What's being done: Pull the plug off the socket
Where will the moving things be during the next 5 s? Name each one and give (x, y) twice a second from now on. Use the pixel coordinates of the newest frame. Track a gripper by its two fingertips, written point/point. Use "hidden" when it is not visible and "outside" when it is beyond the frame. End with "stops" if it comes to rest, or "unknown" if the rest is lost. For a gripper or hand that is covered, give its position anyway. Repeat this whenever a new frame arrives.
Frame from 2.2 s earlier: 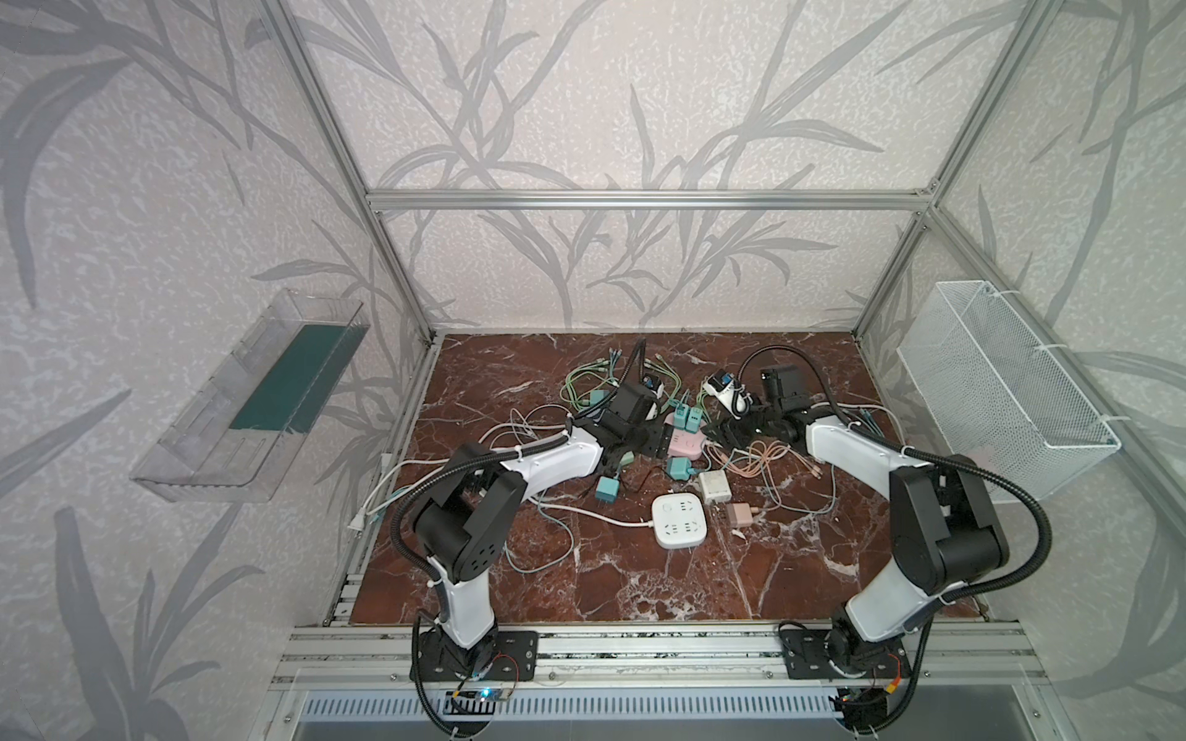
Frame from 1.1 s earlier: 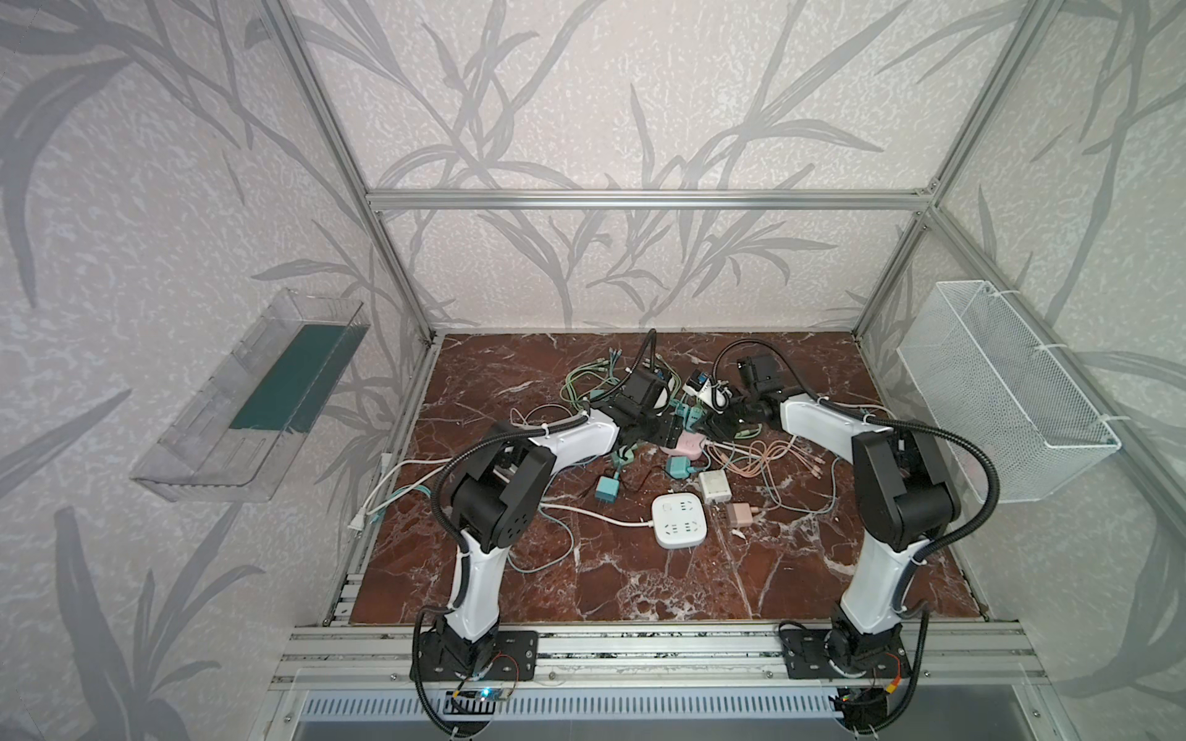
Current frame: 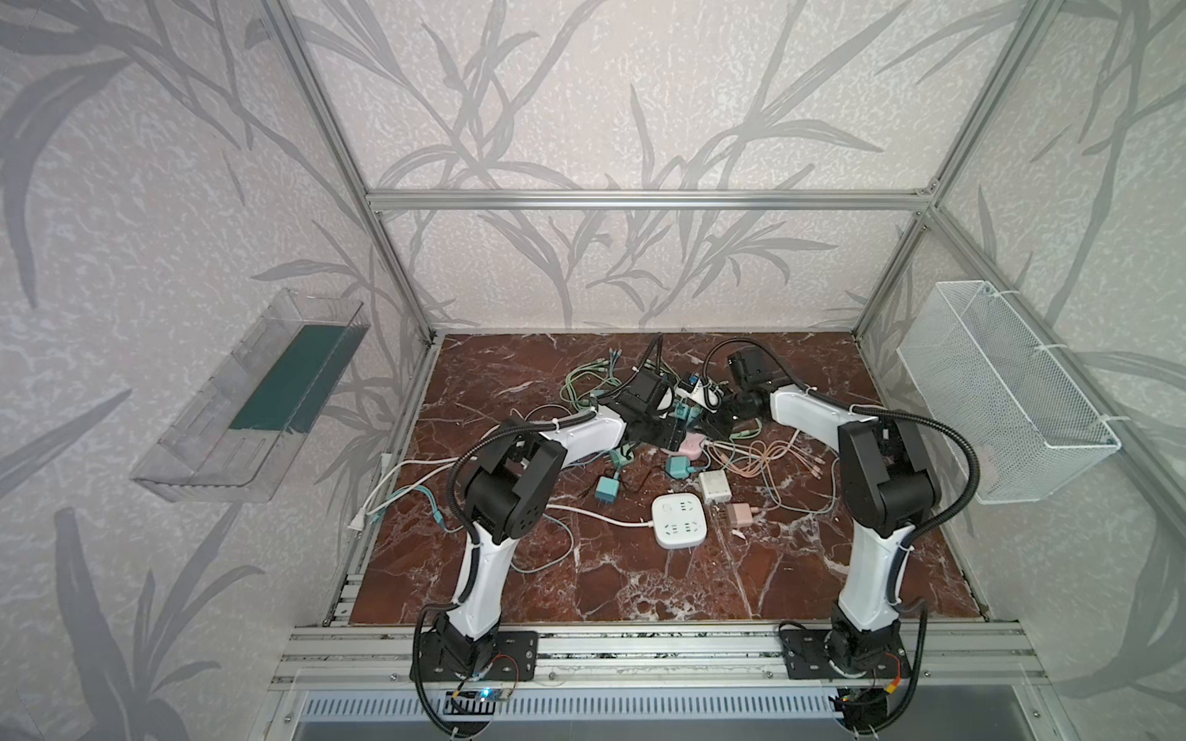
teal plug: (693, 419) (693, 417) (693, 415) (691, 415) (689, 413) (686, 412) (686, 408) (688, 403) (691, 409) (706, 409) (721, 408)
robot's right gripper: (688, 429)/(695, 413) (688, 429)/(694, 415) (686, 429)/(693, 414) (684, 426)/(691, 413) (683, 426)/(691, 413) (680, 426)/(688, 412) (679, 414)/(688, 401) (678, 410)/(688, 397) (684, 417)/(694, 405) (700, 408)/(712, 399) (715, 406)/(728, 400)

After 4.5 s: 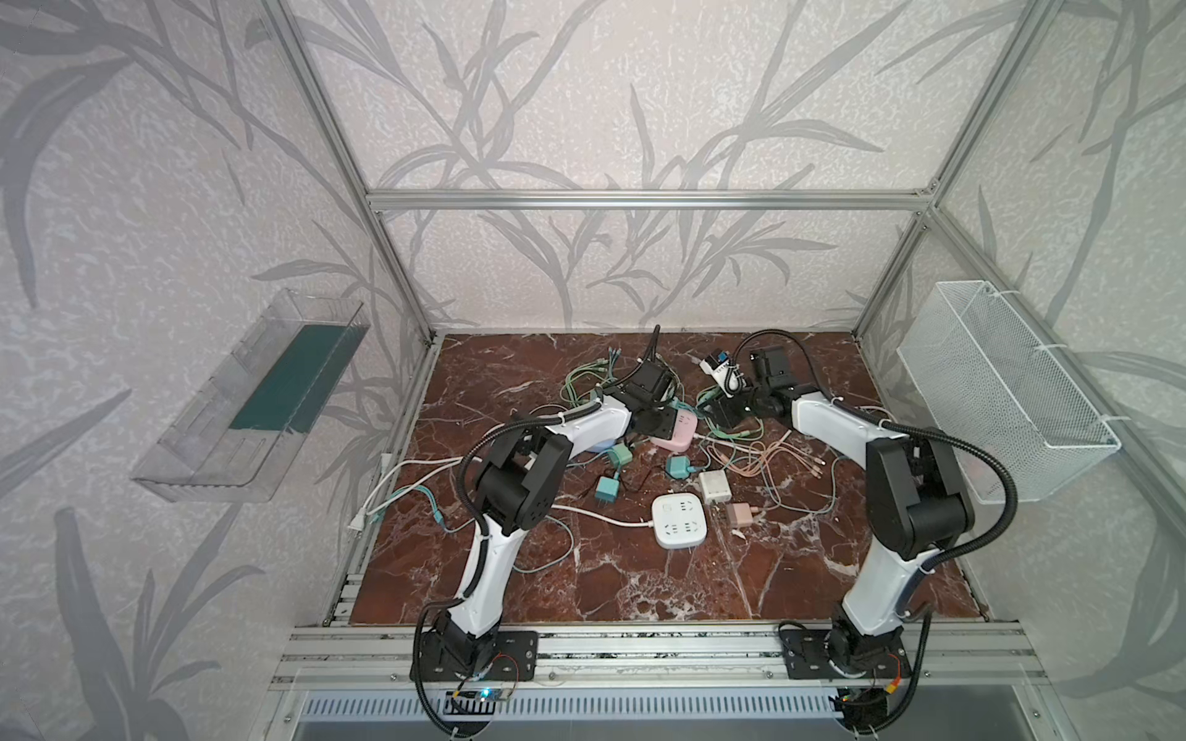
teal plug: (706, 409) (721, 408) (728, 410) (731, 414) (735, 415) (738, 417) stops
robot's right gripper: (700, 408)/(712, 399) (715, 406)/(728, 400) (725, 407)/(739, 404) (726, 416)/(739, 415) (728, 418)/(742, 419) (728, 417)/(741, 420) (732, 416)/(746, 420) (733, 416)/(751, 422) (739, 419)/(758, 426) (745, 410)/(761, 415) (708, 404)/(726, 397)

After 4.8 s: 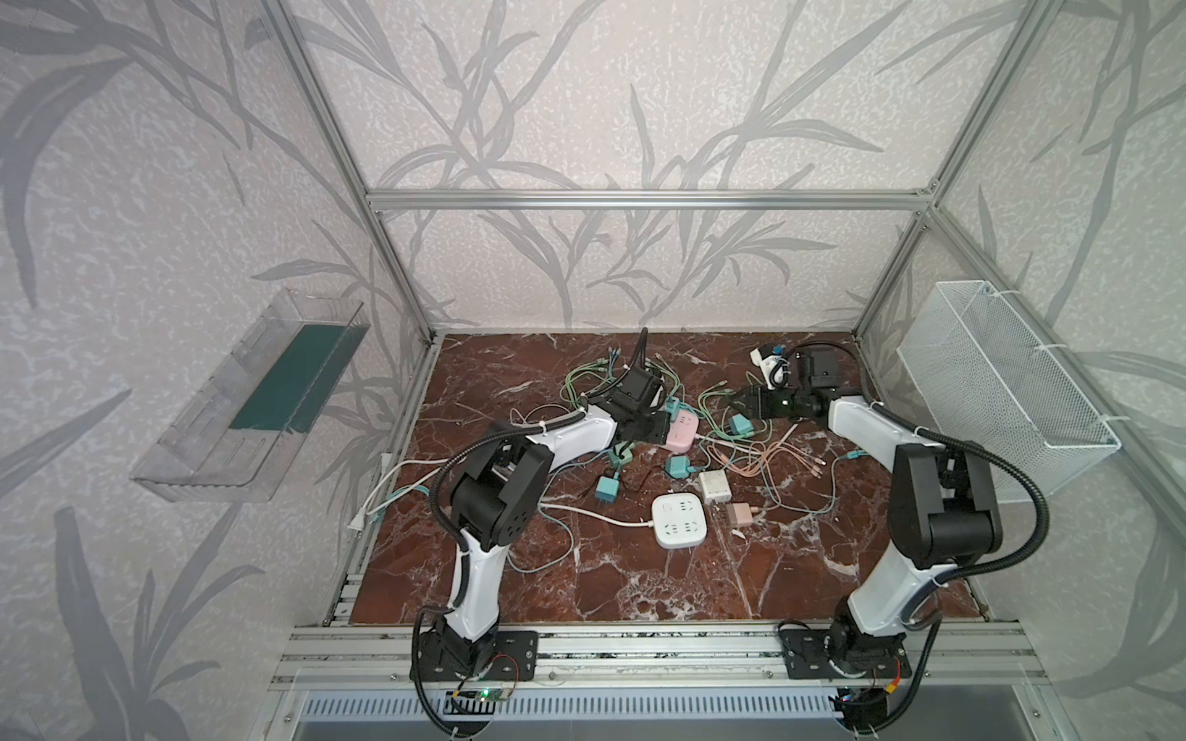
robot's right gripper: (728, 402)/(744, 401) (689, 413)/(705, 397) (672, 427)/(683, 407) stops

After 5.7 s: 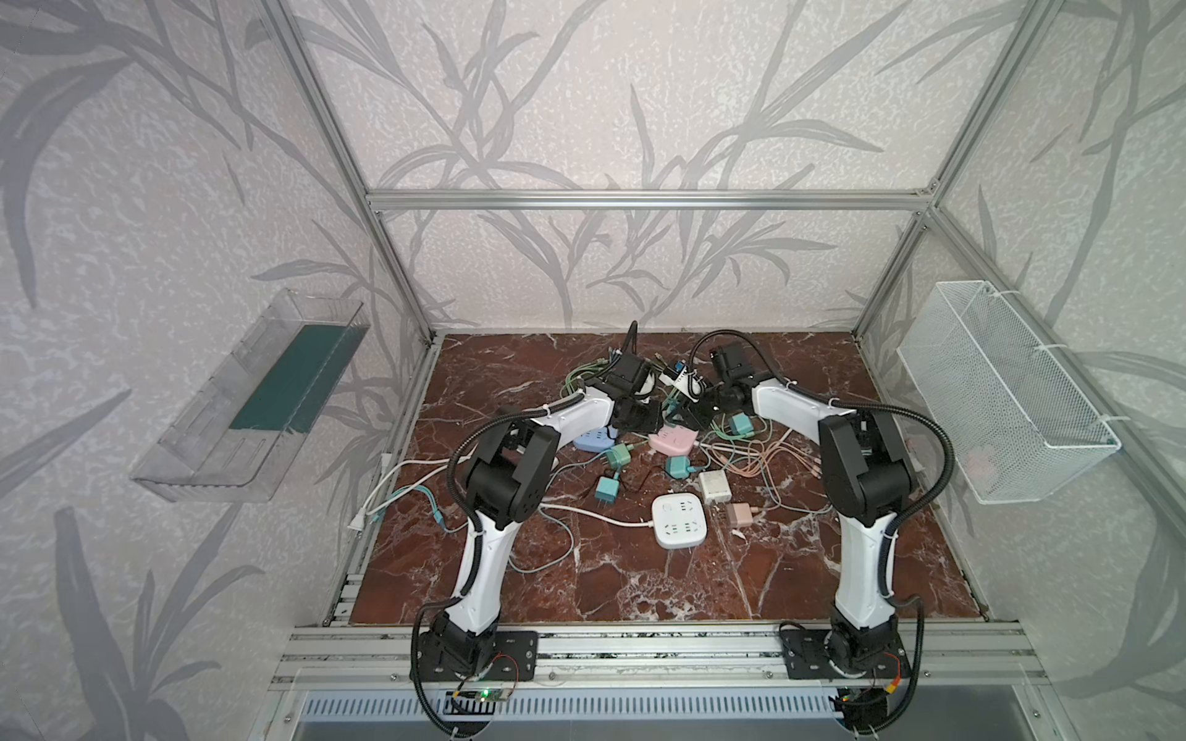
teal plug: (673, 409) (674, 409) (678, 411) (680, 413) (683, 411) (692, 410) (698, 411) stops
robot's left gripper: (648, 423)/(662, 425) (648, 422)/(663, 424) (651, 422)/(666, 424) (656, 421)/(670, 424) (656, 420)/(670, 423) (651, 430)/(669, 433) (625, 413)/(657, 418) (533, 415)/(578, 418) (459, 445)/(507, 437) (458, 436)/(502, 427) (464, 432)/(508, 425)
robot's right gripper: (668, 418)/(676, 406) (671, 418)/(679, 406) (672, 417)/(682, 406) (674, 420)/(683, 407) (674, 405)/(685, 394) (688, 394)/(700, 388) (697, 411)/(728, 401) (741, 443)/(781, 427) (750, 441)/(792, 431) (756, 433)/(799, 425) (756, 433)/(799, 426)

